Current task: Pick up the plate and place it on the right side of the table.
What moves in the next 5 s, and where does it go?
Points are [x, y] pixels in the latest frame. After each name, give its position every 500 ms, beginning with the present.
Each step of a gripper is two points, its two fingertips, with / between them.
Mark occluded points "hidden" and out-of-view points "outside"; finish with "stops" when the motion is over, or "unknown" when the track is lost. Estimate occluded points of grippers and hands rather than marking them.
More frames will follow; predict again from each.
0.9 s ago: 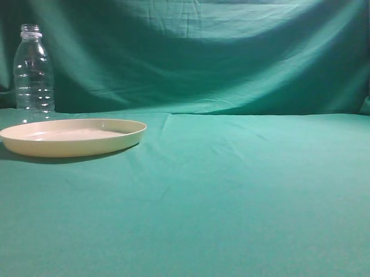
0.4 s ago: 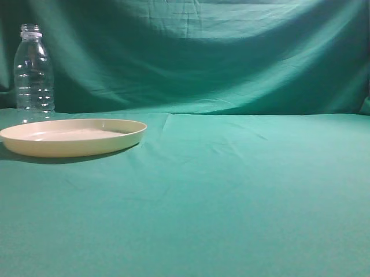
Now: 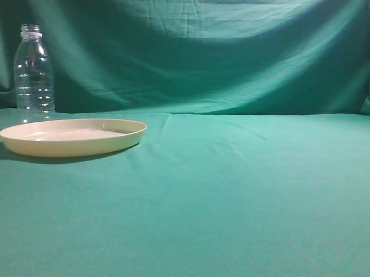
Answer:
cream round plate: [73, 137] [73, 137] [73, 137] [73, 137] [73, 137] [95, 120] [124, 97] [152, 74] [300, 75] [349, 130] [354, 139]
black robot gripper: outside outside outside [217, 27]/[229, 32] [153, 73]/[172, 75] [151, 77]/[167, 77] [175, 61]/[186, 60] [199, 46]/[205, 43] [340, 44]/[346, 42] outside outside

